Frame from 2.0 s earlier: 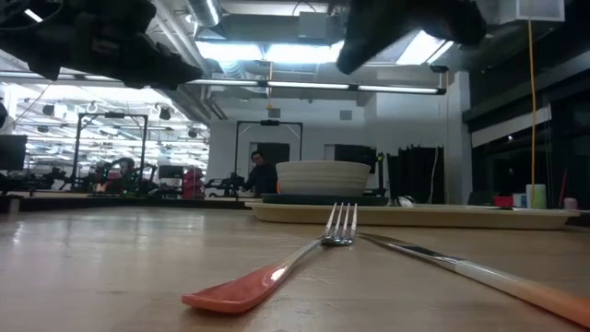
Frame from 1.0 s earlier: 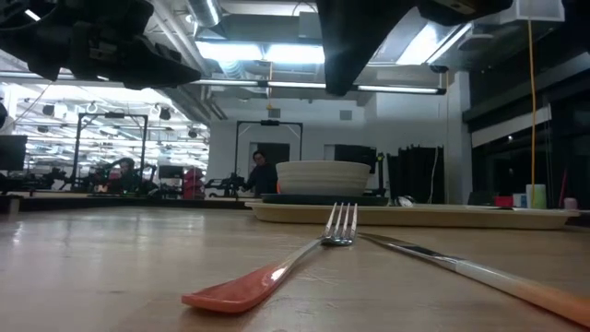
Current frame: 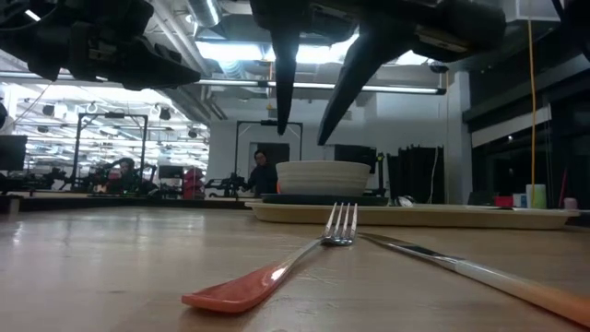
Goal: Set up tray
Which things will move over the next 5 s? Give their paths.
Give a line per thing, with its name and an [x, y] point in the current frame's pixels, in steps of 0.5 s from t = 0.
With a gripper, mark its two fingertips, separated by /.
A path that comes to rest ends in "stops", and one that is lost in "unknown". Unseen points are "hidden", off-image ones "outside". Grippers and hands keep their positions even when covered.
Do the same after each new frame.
fork with orange handle: [281, 270] [281, 270] [281, 270] [281, 270] [289, 270] [365, 278] [398, 281] [407, 274] [405, 240] [391, 104] [382, 68]
robot's right gripper: [284, 134]/[320, 143] [296, 191]/[334, 199] [290, 239]/[326, 249] [307, 247]/[343, 253] [337, 251]/[368, 252] [346, 252]/[361, 252] [345, 253]/[359, 253] [343, 243]/[348, 243] [323, 224]/[326, 224] [333, 97]/[336, 97] [327, 67]/[329, 68]

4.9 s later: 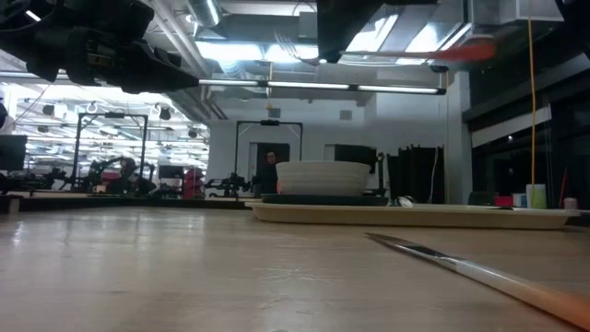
fork with orange handle: [391, 53] [348, 128] [335, 143] [375, 118] [413, 115] [427, 105] [432, 102] [443, 114] [453, 125] [454, 135] [446, 143]
robot's right gripper: [329, 61]/[331, 61] [295, 95]/[297, 95] [281, 94]/[283, 95] [336, 81]/[338, 82] [388, 89]/[389, 89] [401, 73]/[401, 73] [422, 79]/[423, 79] [441, 100]/[442, 101] [440, 114]/[441, 115] [443, 126]/[444, 126] [434, 138]/[435, 138]

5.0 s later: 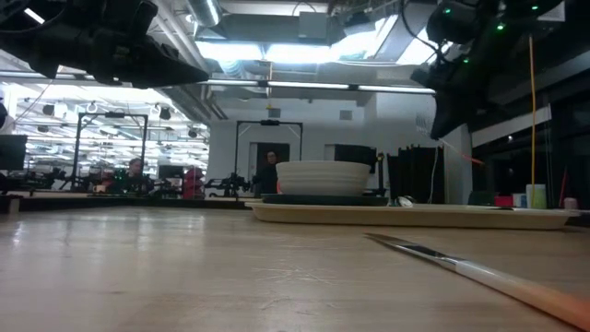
fork with orange handle: [446, 143] [454, 168] [447, 184] [445, 199] [444, 200] [444, 201] [444, 203] [443, 205] [442, 204] [442, 204] [436, 208]
robot's right gripper: [434, 138]/[435, 138] [440, 166]/[441, 166] [435, 183]/[436, 183] [434, 201]/[435, 201] [433, 201]/[434, 201] [433, 201]/[434, 201] [437, 207]/[438, 207] [434, 207]/[435, 207] [431, 206]/[432, 206] [432, 206]/[433, 206] [431, 215]/[432, 215]

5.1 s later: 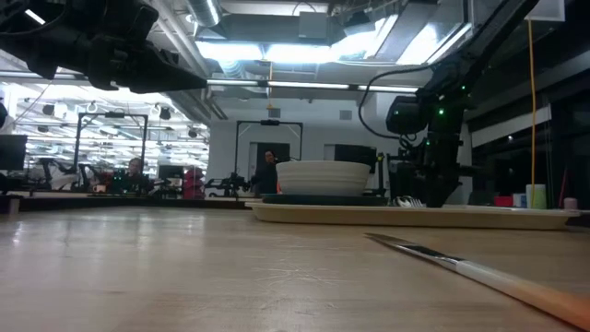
robot's right gripper: [430, 214]/[431, 214] [429, 213]/[432, 213] [426, 213]/[430, 213] [426, 213]/[430, 213] [429, 214]/[433, 214] [430, 214]/[434, 214] [430, 214]/[434, 214] [430, 214]/[434, 214] [425, 214]/[438, 214] [417, 182]/[429, 183] [424, 135]/[435, 135]

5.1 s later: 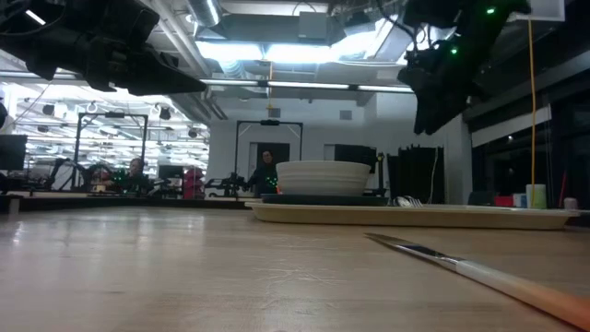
knife with orange handle: [490, 278] [490, 278] [490, 278] [490, 278] [490, 278] [490, 278] [490, 278] [490, 278] [485, 269] [479, 260] [474, 252]
robot's left gripper: [204, 88]/[204, 88] [204, 87]/[204, 87] [204, 87]/[204, 87] [215, 81]/[215, 81] [218, 89]/[218, 89] [216, 87]/[216, 87] [216, 87]/[216, 87] [221, 82]/[221, 82] stops
robot's right gripper: [417, 133]/[428, 133] [411, 139]/[418, 141] [395, 131]/[398, 134] [386, 110]/[386, 111] [395, 140]/[395, 140] [379, 146]/[379, 146] [425, 172]/[425, 172] outside outside outside outside

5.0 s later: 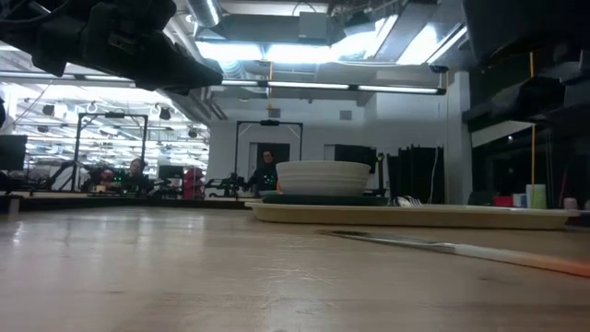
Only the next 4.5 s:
knife with orange handle: [474, 252] [468, 249] [462, 247] [457, 245] stops
robot's left gripper: [221, 79]/[221, 79] [215, 73]/[215, 73] [207, 89]/[207, 89] [243, 117]/[243, 117] [269, 153]/[268, 153] stops
robot's right gripper: outside outside outside [586, 182]/[584, 182] outside outside outside outside outside outside

